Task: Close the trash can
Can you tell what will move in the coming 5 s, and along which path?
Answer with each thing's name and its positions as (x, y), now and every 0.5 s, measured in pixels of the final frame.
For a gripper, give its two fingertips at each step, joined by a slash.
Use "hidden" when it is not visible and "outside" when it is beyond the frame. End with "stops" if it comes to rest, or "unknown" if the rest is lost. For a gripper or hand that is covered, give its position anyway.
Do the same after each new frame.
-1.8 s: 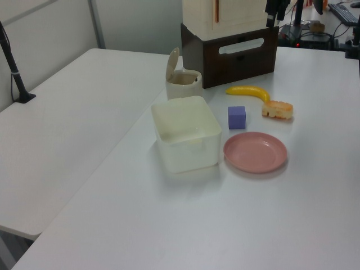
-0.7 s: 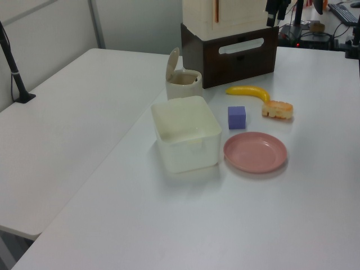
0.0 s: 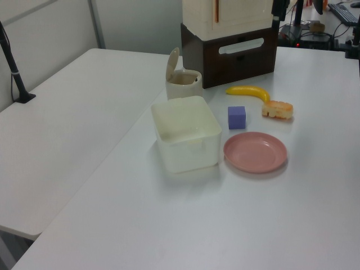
gripper: (281, 21)/(275, 28) (282, 22)/(276, 29) (282, 22)/(276, 29) (282, 22)/(276, 29) (282, 22)/(277, 29) (280, 28)/(279, 30) (256, 39)/(256, 39) (215, 46)/(215, 46) (184, 37)/(184, 37) (173, 34)/(173, 34) (166, 43)/(165, 43)

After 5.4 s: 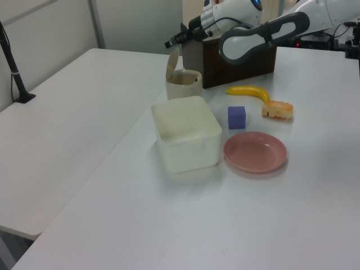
gripper: (167, 46)/(166, 46) (166, 48)/(166, 48) (169, 54)/(169, 54) (173, 56)/(173, 56) (179, 56)/(179, 56) (185, 56)/(185, 56) (189, 64)/(189, 65) (190, 69)/(190, 69) (190, 70)/(190, 70) (190, 69)/(190, 69) (197, 53)/(196, 53)

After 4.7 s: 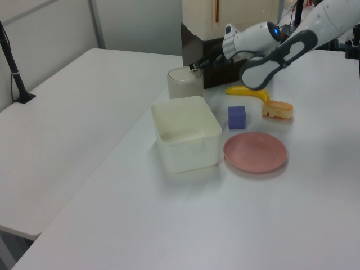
gripper: (190, 67)/(190, 67) (202, 44)/(202, 44) (237, 26)/(237, 26) (272, 22)/(272, 22) (284, 28)/(284, 28) (291, 24)/(292, 24) (289, 22)/(289, 22) (288, 18)/(288, 21) (280, 14)/(270, 16) (278, 23)/(266, 27) (278, 30)/(266, 35)

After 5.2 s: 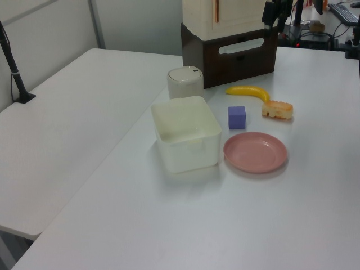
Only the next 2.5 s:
gripper: (279, 33)/(267, 38) (279, 34)/(267, 39) (271, 34)/(261, 40) (270, 35)/(262, 41) (270, 35)/(261, 41) (271, 32)/(262, 37)

